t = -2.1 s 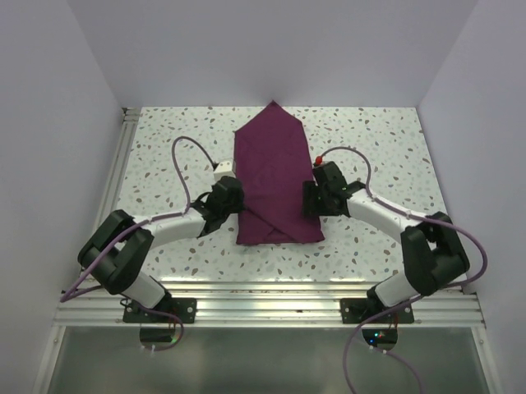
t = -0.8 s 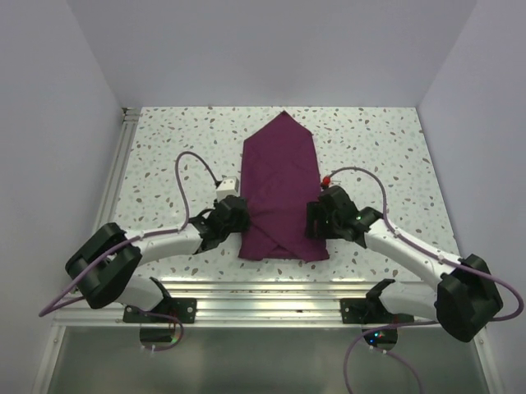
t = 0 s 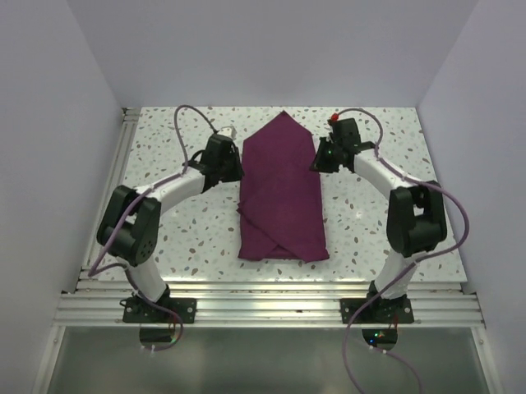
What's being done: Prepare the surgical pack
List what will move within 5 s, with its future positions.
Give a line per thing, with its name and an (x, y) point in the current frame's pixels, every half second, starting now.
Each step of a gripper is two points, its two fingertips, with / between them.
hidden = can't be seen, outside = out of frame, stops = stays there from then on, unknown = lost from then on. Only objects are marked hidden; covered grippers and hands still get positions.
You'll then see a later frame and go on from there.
robot's left gripper: (239, 174)/(243, 174) (242, 178)/(243, 177) (241, 165)/(244, 164) (243, 151)/(245, 151) (231, 148)/(235, 147) (236, 148)/(242, 147) (251, 138)/(253, 138) (247, 144)/(249, 144) (238, 141)/(244, 141) stops
robot's right gripper: (311, 168)/(312, 169) (316, 175)/(316, 175) (315, 156)/(315, 156) (310, 144)/(310, 144) (314, 140)/(315, 140) (311, 136)/(311, 136) (310, 138)/(310, 138) (310, 138)/(310, 138) (308, 134)/(310, 136) (310, 133)/(316, 136) (309, 133)/(315, 137)

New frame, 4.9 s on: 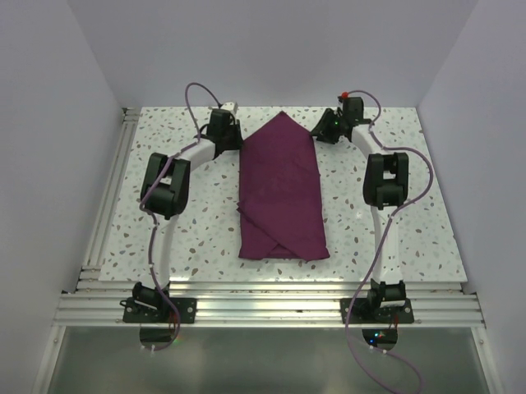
purple cloth surgical wrap: (282, 193) (282, 192) (282, 190) (282, 189) (283, 187) (284, 195) (285, 213) (285, 218) (285, 223) stops
robot's left gripper: (239, 142)/(244, 142) (244, 142)/(244, 142) (243, 139)/(243, 139) (245, 131)/(245, 131) (243, 134)/(243, 134) (242, 158)/(242, 158) (241, 196)/(241, 196) (237, 226)/(237, 226) (235, 241)/(240, 241) (231, 248)/(248, 247) (253, 266)/(255, 266)
robot's right gripper: (310, 134)/(316, 138) (308, 137)/(309, 137) (311, 134)/(311, 134) (314, 130)/(314, 130) (319, 133)/(319, 133) (329, 153)/(329, 153) (328, 192)/(328, 192) (330, 225)/(330, 225) (327, 237)/(334, 240) (325, 229)/(341, 234) (324, 208)/(340, 212)

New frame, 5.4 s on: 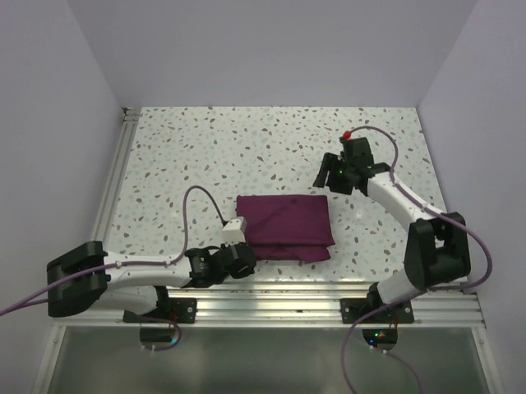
purple cloth surgical wrap: (284, 227) (292, 216) (300, 206) (307, 198) stops
robot's left gripper: (254, 261)/(255, 261) (262, 224)/(262, 224) (269, 190)/(269, 190) (253, 197)/(253, 197) (245, 192)/(245, 192) (231, 190)/(231, 190) (246, 199)/(253, 199) (271, 212)/(274, 212) (276, 213)/(279, 212) (279, 212)/(281, 211) (279, 207)/(281, 207)
robot's right gripper: (314, 185)/(330, 189) (308, 186)/(322, 191) (314, 182)/(330, 185) (287, 184)/(305, 181) (285, 194)/(302, 189) (283, 196)/(299, 190) (290, 196)/(292, 195) (289, 193)/(289, 193) (281, 195)/(281, 195) (277, 201)/(277, 201) (276, 199)/(276, 199)

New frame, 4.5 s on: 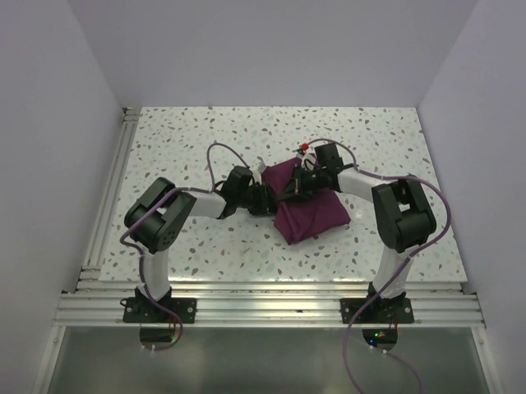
purple cloth surgical wrap: (306, 199) (306, 197) (306, 196) (306, 196) (306, 196) (305, 196) (302, 195) (299, 195) stops
robot's left gripper: (279, 212)/(281, 211) (279, 207)/(281, 207) (273, 217)/(275, 217) (278, 223)/(279, 222) (281, 222)/(281, 221) (285, 218)/(286, 217) (285, 218)/(286, 217) (285, 217)/(285, 217) (285, 216)/(285, 216) (285, 216)/(285, 216) (274, 218)/(278, 214)
robot's right gripper: (277, 201)/(277, 201) (276, 198)/(276, 198) (283, 192)/(283, 192) (283, 190)/(283, 190) (283, 190)/(283, 190) (282, 190)/(282, 190) (271, 194)/(271, 194) (265, 198)/(265, 198) (263, 196)/(263, 196) (262, 196)/(263, 196) (254, 192)/(258, 195)

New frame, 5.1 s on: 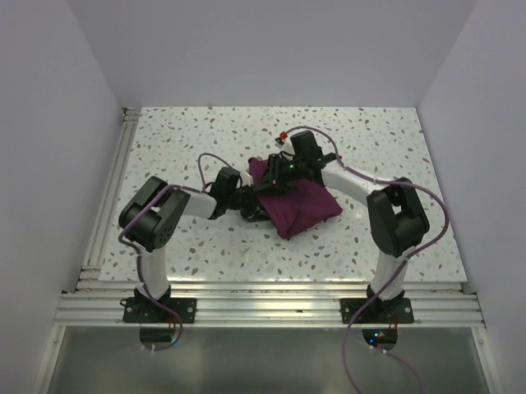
purple cloth surgical wrap: (295, 194) (295, 192) (295, 192) (295, 192) (290, 194) (277, 200) (275, 201) (275, 201) (275, 201) (275, 204) (278, 209)
robot's left gripper: (272, 218)/(277, 214) (238, 216)/(247, 212) (232, 169)/(245, 168) (252, 156)/(264, 156) (263, 168)/(263, 168) (244, 215)/(244, 214) (213, 225)/(228, 221) (230, 186)/(245, 186) (236, 172)/(250, 173) (240, 175)/(253, 177) (244, 178)/(256, 181)
robot's right gripper: (254, 192)/(259, 194) (261, 194)/(269, 196) (296, 198)/(312, 201) (313, 208)/(327, 214) (322, 213)/(323, 214) (309, 181)/(309, 181) (301, 163)/(315, 166) (275, 181)/(291, 177) (278, 196)/(282, 195) (291, 215)/(292, 214) (307, 235)/(320, 233)

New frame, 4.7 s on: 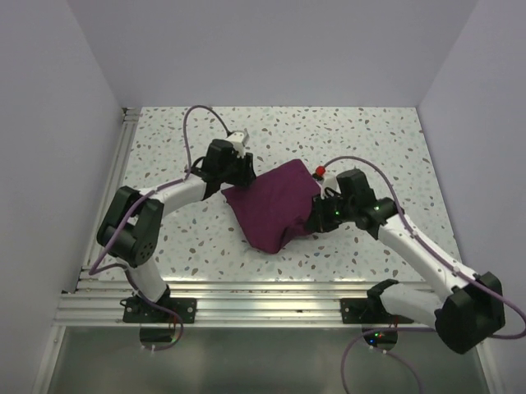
purple cloth surgical wrap: (275, 205) (281, 212) (283, 214) (285, 214) (287, 213) (286, 215) (288, 215) (289, 214) (290, 214) (285, 210) (282, 208)
robot's left gripper: (242, 174)/(255, 177) (248, 176)/(260, 179) (252, 178)/(265, 182) (250, 191)/(264, 195) (240, 204)/(255, 206) (277, 201)/(291, 207) (291, 217)/(304, 224) (294, 220)/(299, 223) (294, 222)/(295, 222) (289, 214)/(290, 215) (286, 208)/(287, 208)
robot's right gripper: (304, 227)/(304, 227) (310, 231)/(327, 230) (304, 225)/(323, 229) (310, 225)/(323, 229) (316, 212)/(324, 215) (331, 226)/(331, 226) (335, 234)/(336, 235) (335, 235)/(337, 236) (330, 230)/(333, 231) (315, 226)/(318, 228) (305, 227)/(308, 228)

